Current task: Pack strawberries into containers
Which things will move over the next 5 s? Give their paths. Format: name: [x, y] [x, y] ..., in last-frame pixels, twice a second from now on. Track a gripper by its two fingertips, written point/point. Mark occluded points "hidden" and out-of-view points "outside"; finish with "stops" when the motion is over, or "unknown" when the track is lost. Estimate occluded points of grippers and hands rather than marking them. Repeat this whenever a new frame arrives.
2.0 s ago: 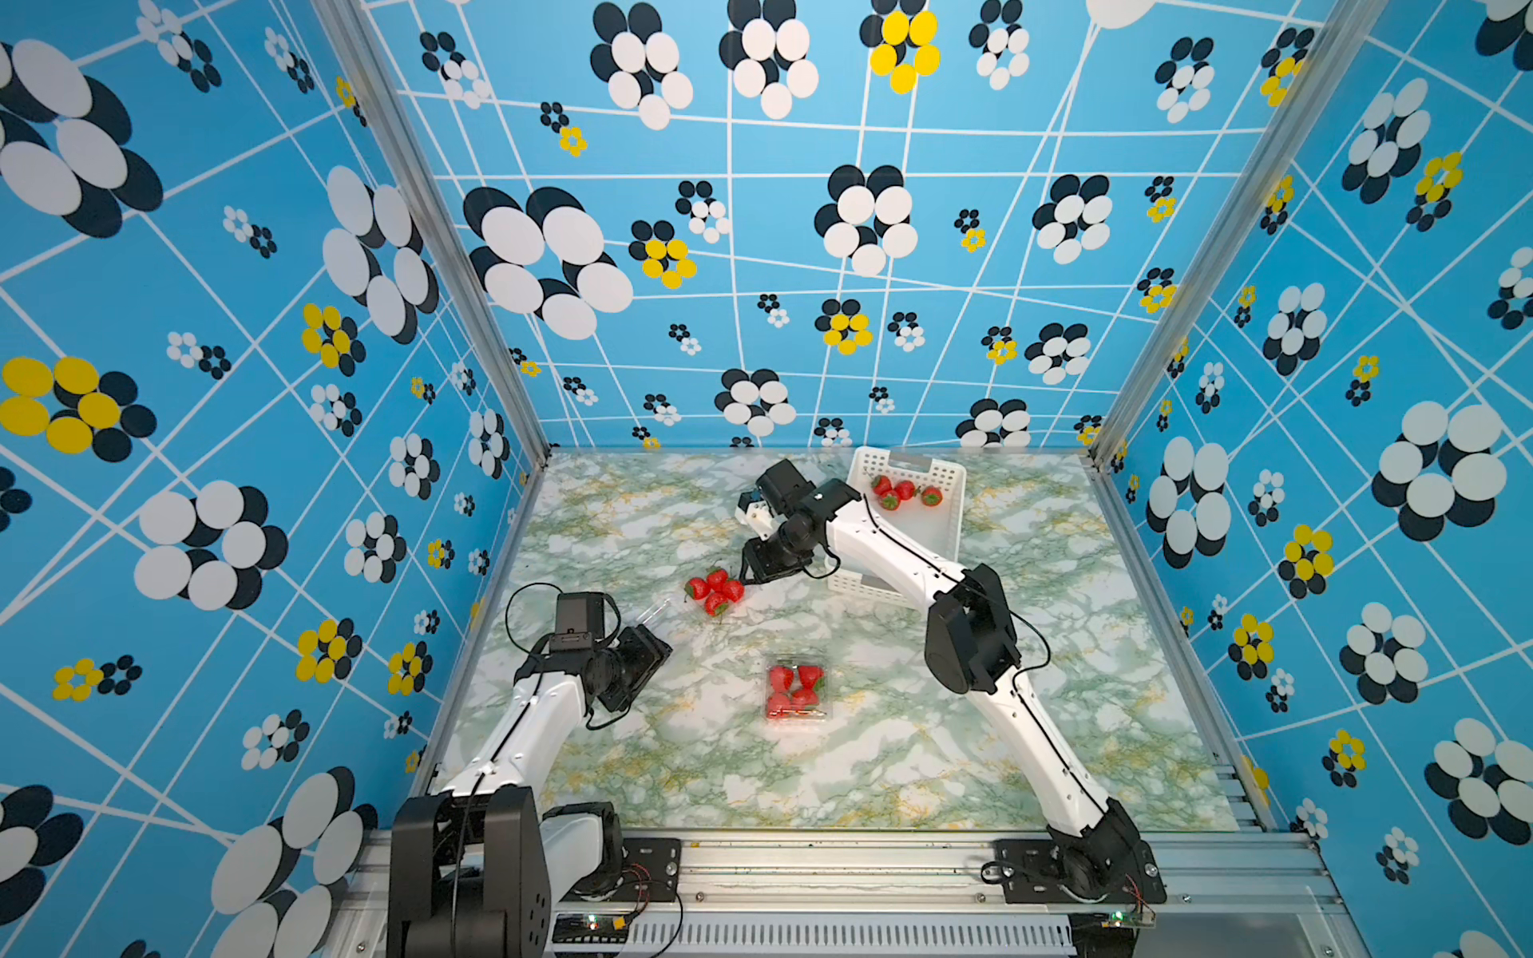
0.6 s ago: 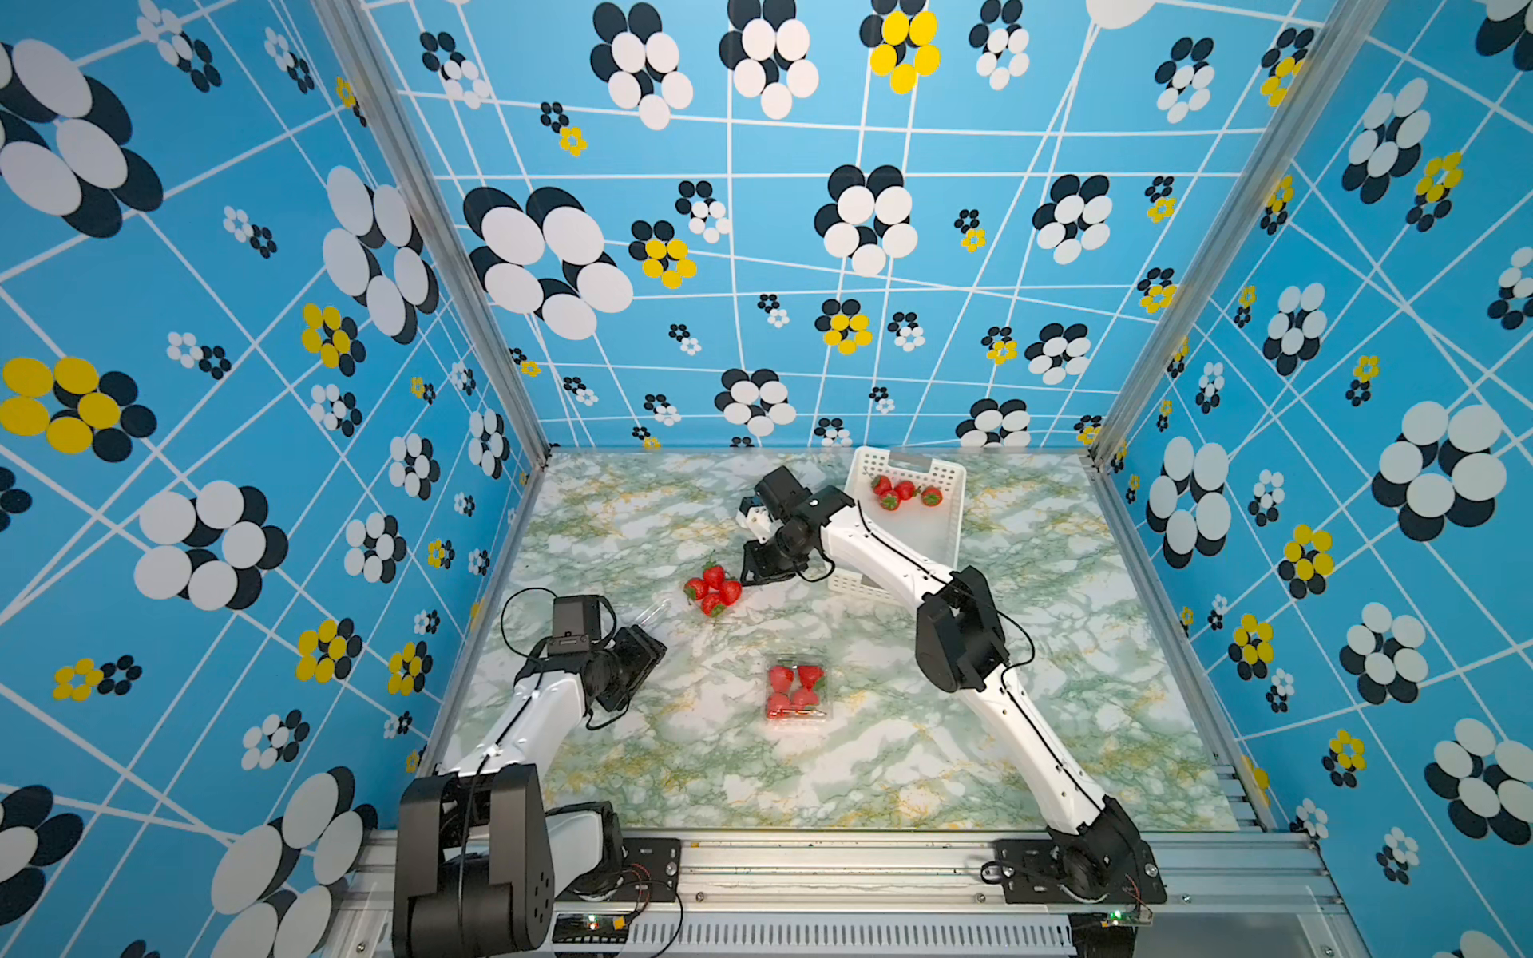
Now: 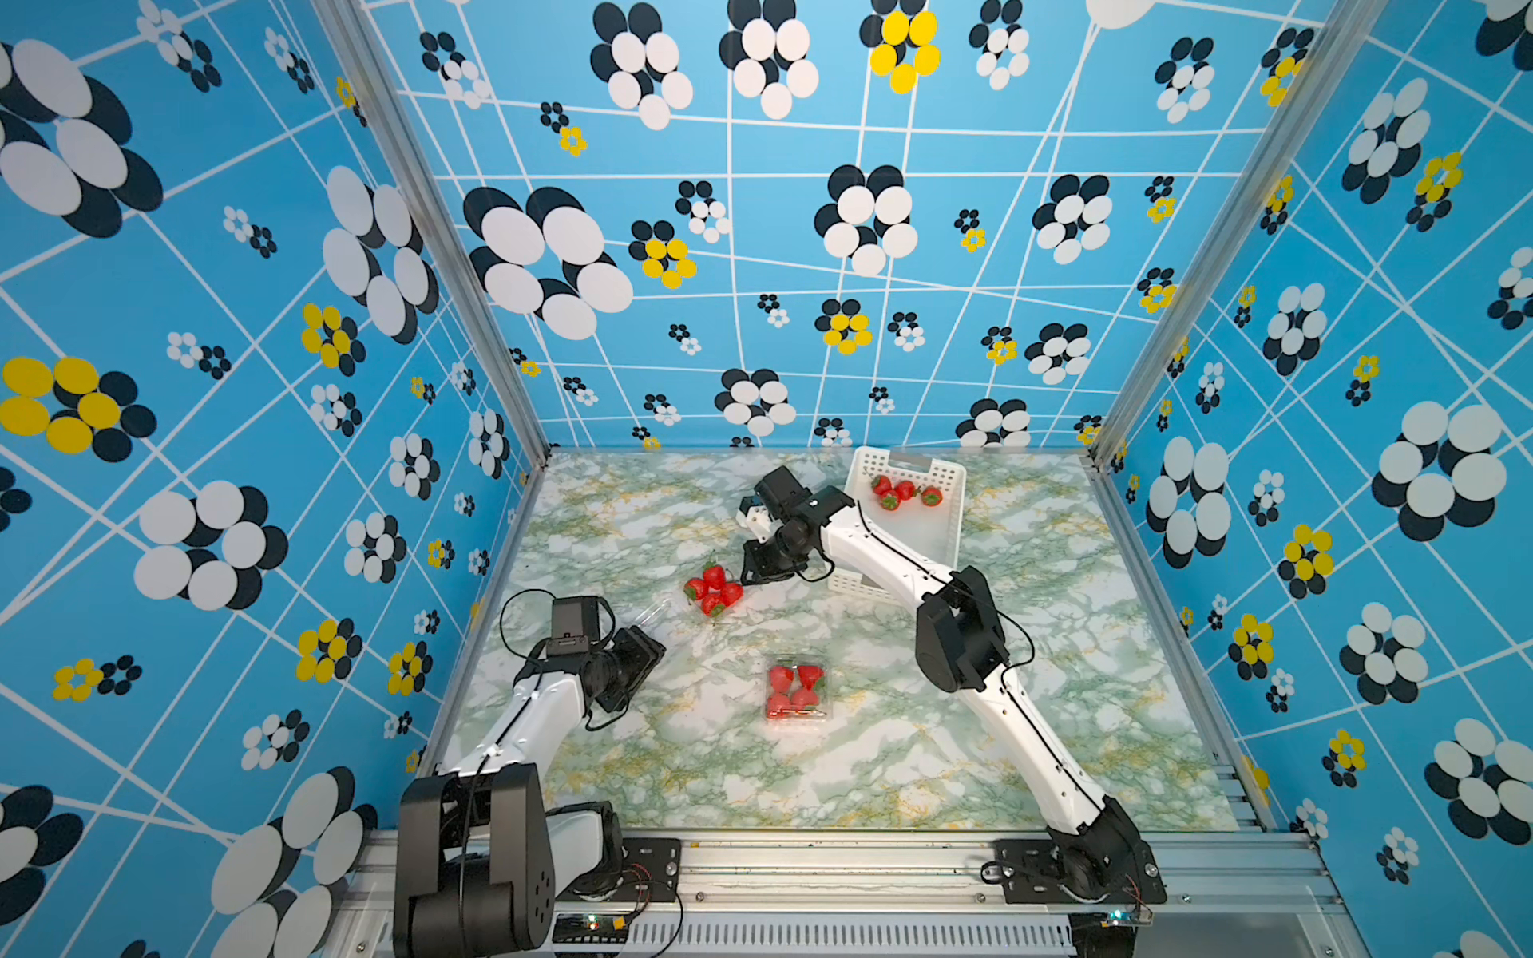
clear clamshell of strawberries: [714, 589] [714, 589] [725, 585] [733, 587] [745, 601] [746, 610] [747, 618] [749, 617] [751, 616] [757, 622] [757, 627]
left gripper: [663, 647]/[666, 651] [661, 644]/[663, 649] [659, 644]/[662, 649] [654, 639]/[656, 644] [652, 639]/[654, 644] [661, 637]/[664, 642] [671, 635]/[673, 639] [677, 633]/[680, 638] [683, 633]/[685, 638] stops
right gripper: [740, 582]/[745, 587] [740, 582]/[745, 587] [748, 590]/[753, 594] [755, 594]/[759, 599] [766, 606]/[774, 611] [768, 614]/[775, 619] [769, 623]/[776, 627] [770, 621]/[776, 626] [773, 621]/[778, 626] [781, 626]/[789, 631] [784, 630]/[791, 635]

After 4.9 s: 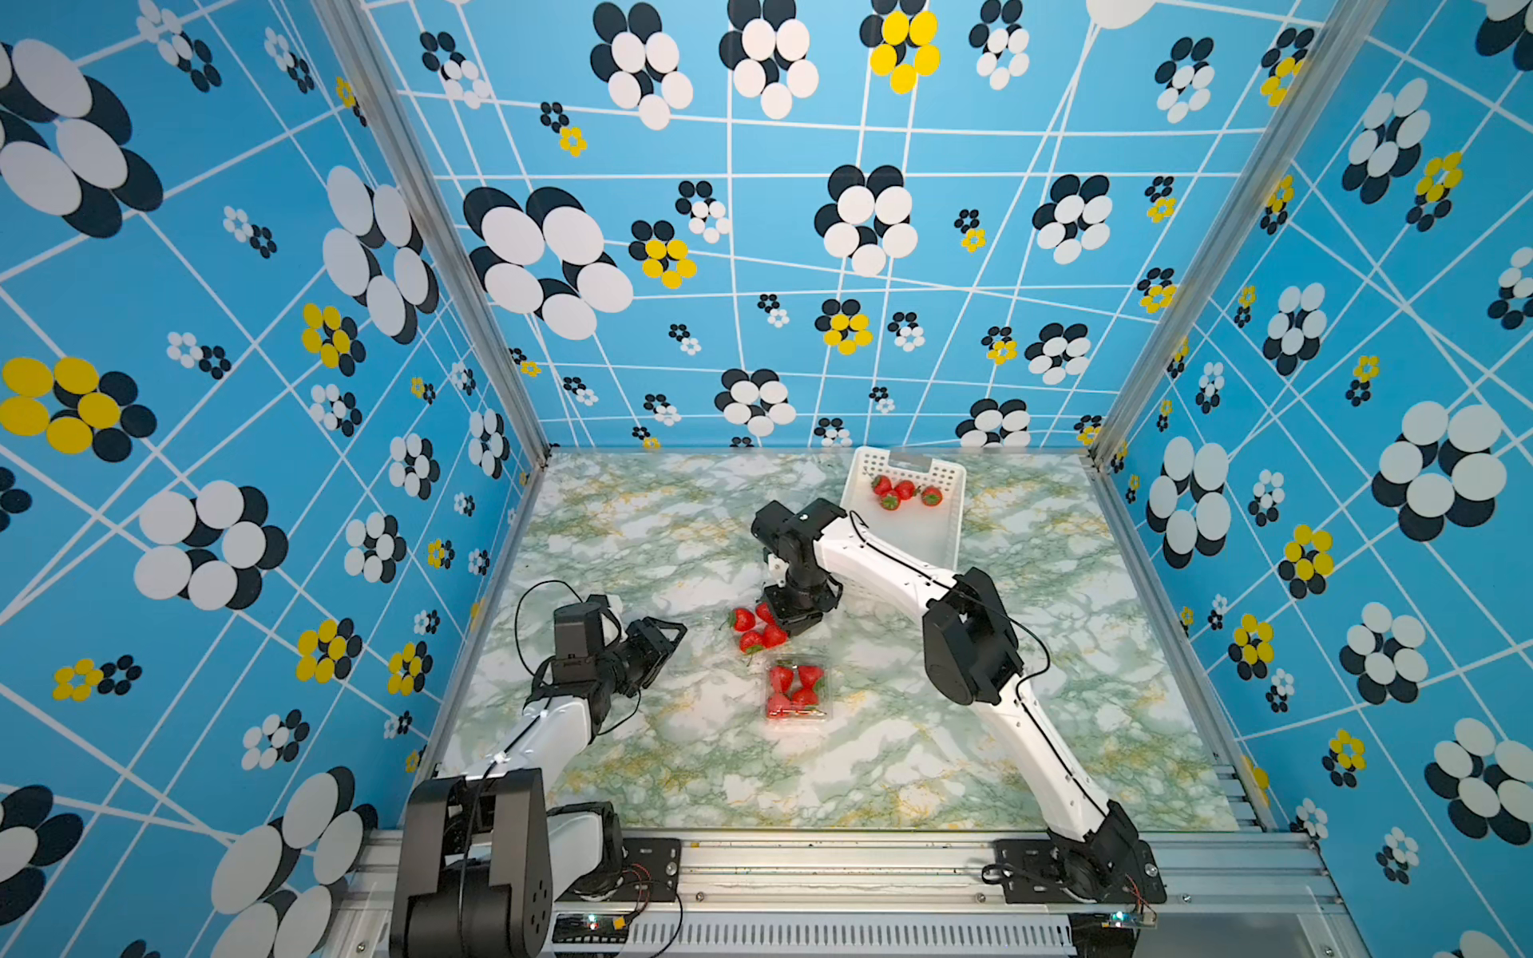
left gripper: [685, 625]/[687, 630] [687, 617]/[689, 621] [692, 610]/[694, 615] [703, 603]/[706, 607] [719, 594]/[721, 599] [735, 587]/[738, 592] [743, 584]/[745, 589] [745, 580]/[747, 585] [753, 580]/[755, 584] [760, 580]/[763, 584] [768, 583]/[770, 588]
right gripper: [783, 630]/[790, 635] [785, 630]/[792, 635] [781, 630]/[790, 635] [778, 630]/[787, 635] [778, 629]/[786, 634] [778, 627]/[786, 632] [778, 616]/[786, 620] [780, 614]/[788, 618] [787, 607]/[792, 612] [788, 596]/[793, 601] [784, 592]/[789, 597]

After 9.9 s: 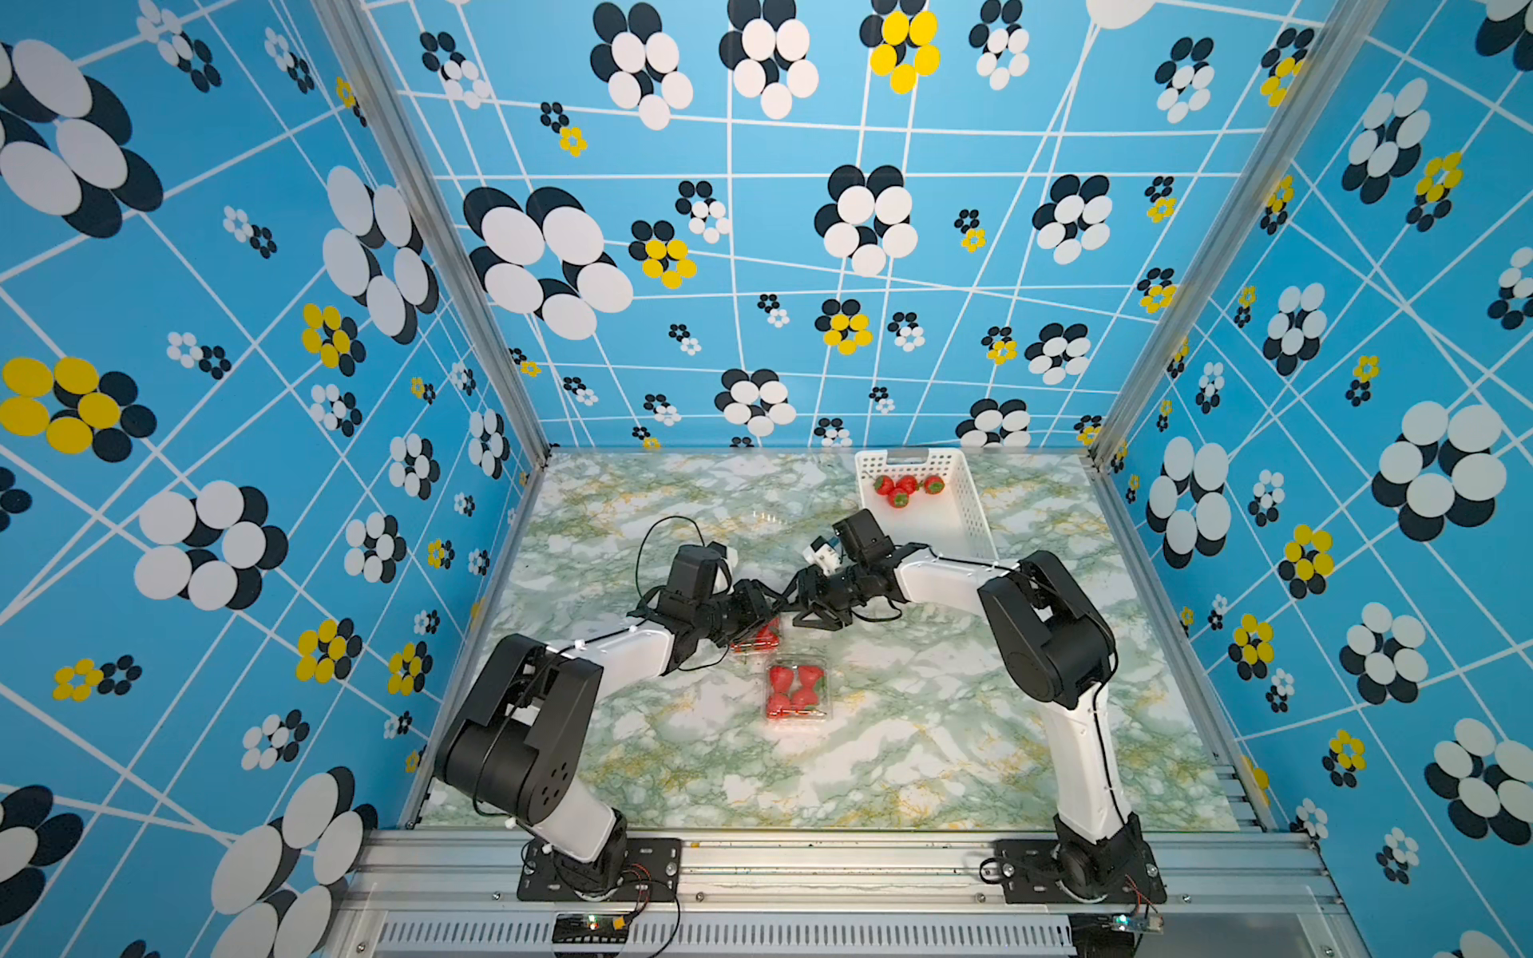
clear clamshell of strawberries: [755, 630] [755, 630] [755, 630] [746, 631] [738, 632] [732, 632] [730, 633] stops
right gripper: [776, 601]/[793, 625] [776, 604]/[790, 627] [776, 604]/[790, 625] [770, 608]/[781, 624] [765, 611]/[776, 624] [760, 611]/[776, 627] [757, 617]/[774, 636] [747, 624]/[764, 645] [741, 629]/[760, 649] stops

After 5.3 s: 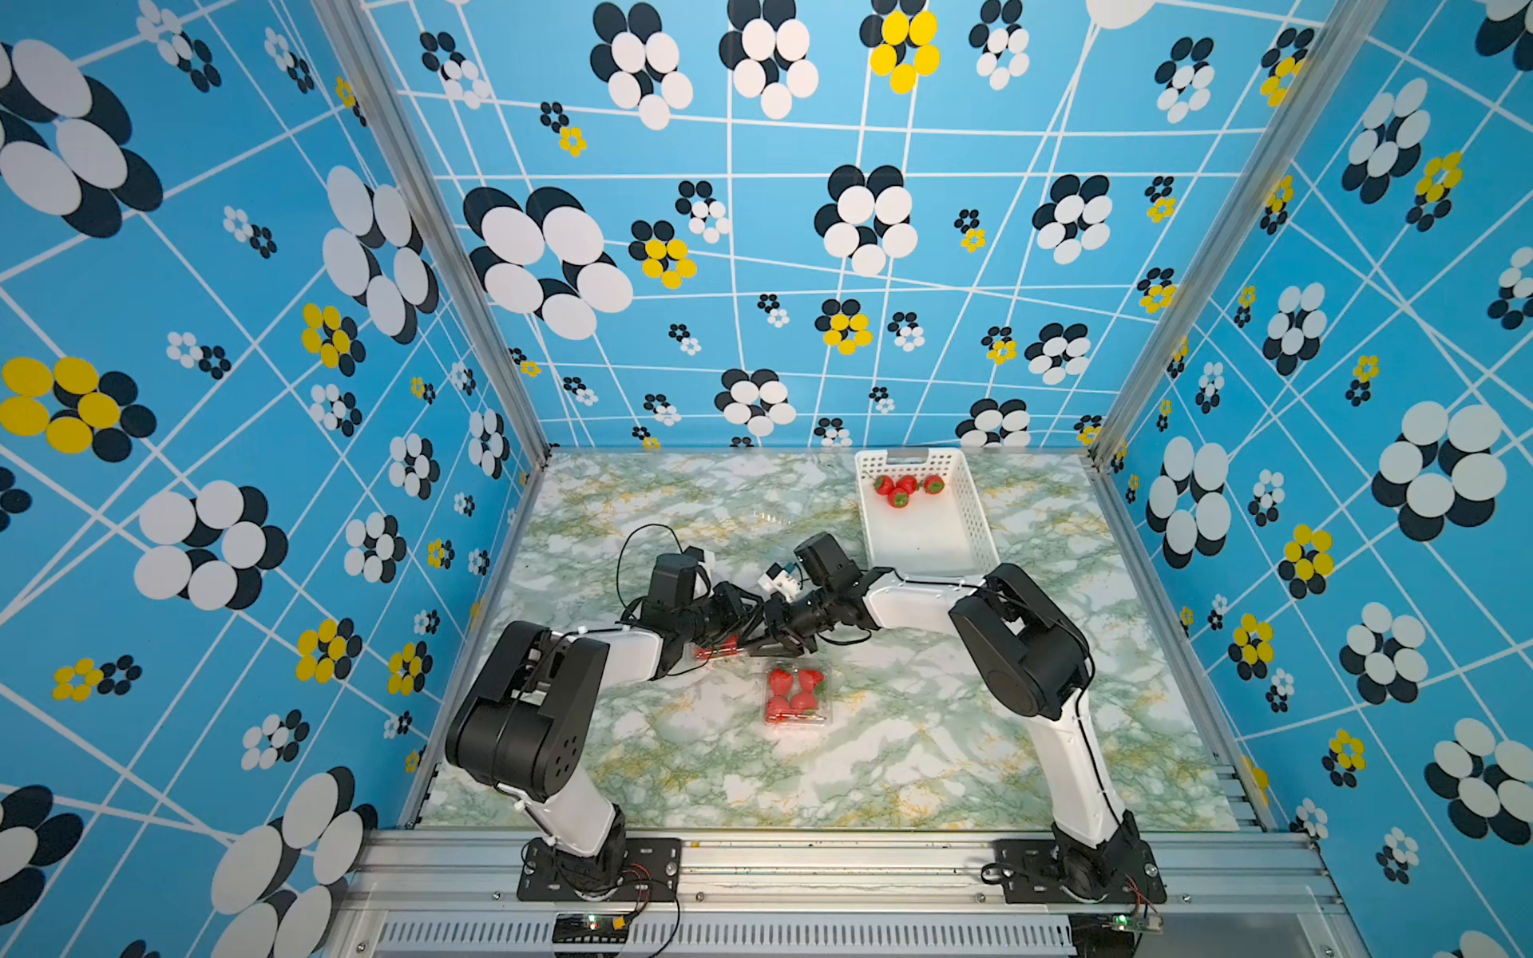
left gripper: [764, 599]/[764, 606] [764, 600]/[764, 607] [764, 601]/[764, 608] [763, 601]/[763, 608] [756, 599]/[756, 606] [752, 598]/[752, 605] [748, 597]/[748, 604] [745, 596]/[745, 603] [745, 594]/[745, 601] [734, 594]/[734, 601] [722, 593]/[723, 600]

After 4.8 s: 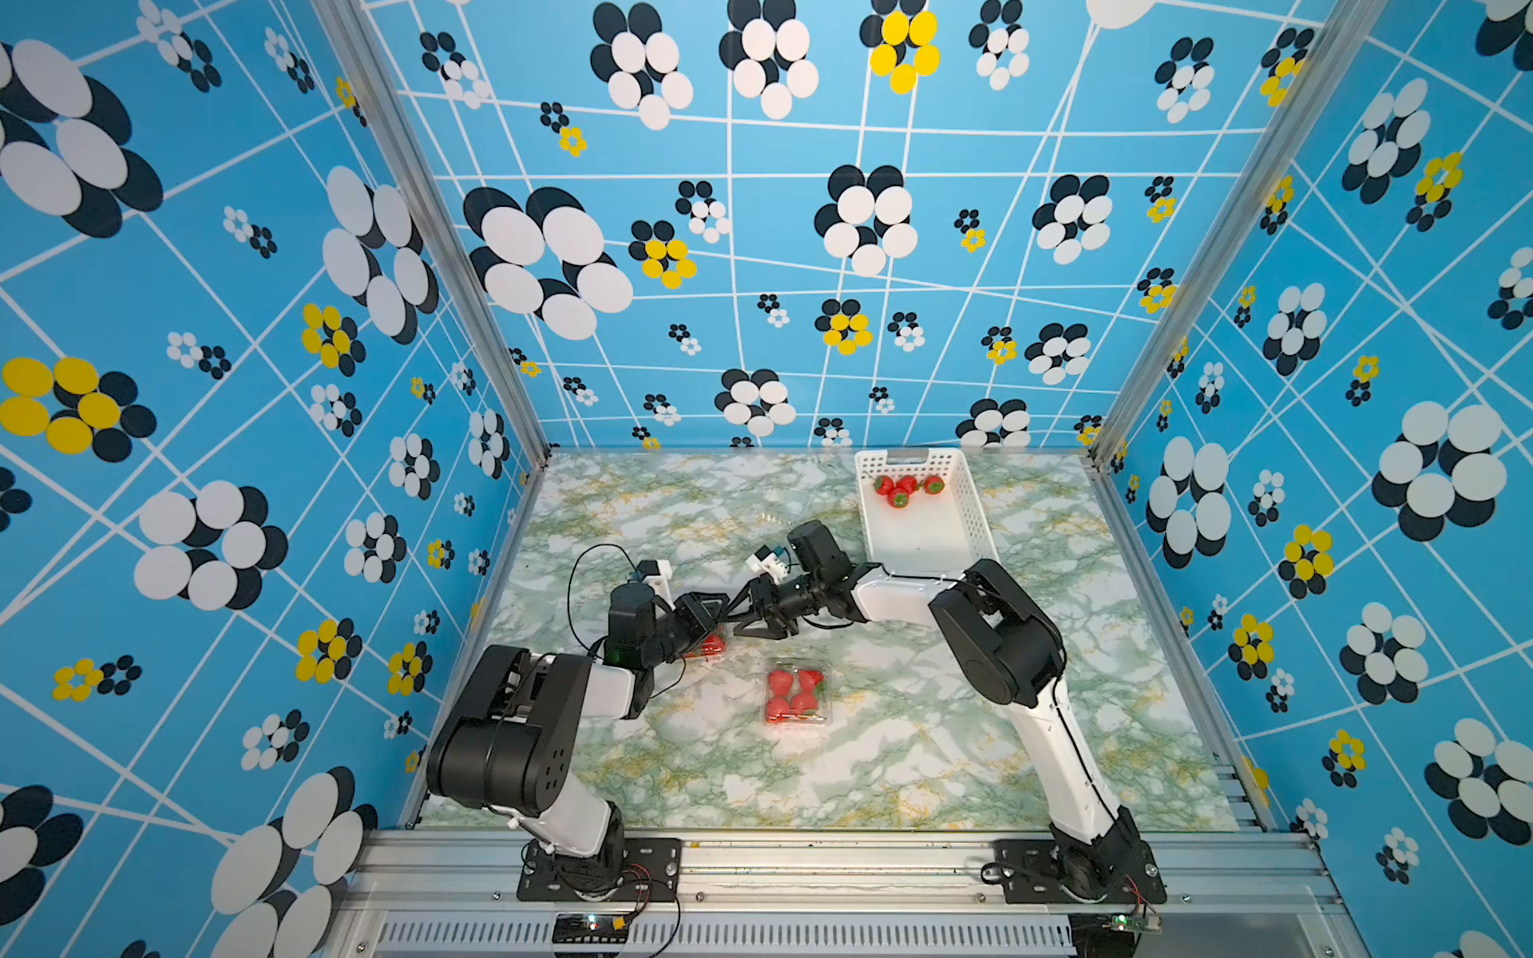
left gripper: [728, 594]/[728, 601] [714, 592]/[716, 599] [714, 593]/[716, 600] [714, 594]/[716, 601] [715, 594]/[718, 601] [714, 594]/[716, 601] [703, 595]/[705, 600] [697, 592]/[699, 597] [697, 601]/[699, 606] stops
right gripper: [719, 618]/[733, 635] [716, 613]/[731, 632] [715, 610]/[729, 628] [714, 609]/[727, 624] [712, 610]/[724, 621] [711, 610]/[721, 618] [708, 604]/[723, 619] [703, 594]/[720, 611] [698, 589]/[716, 606] stops

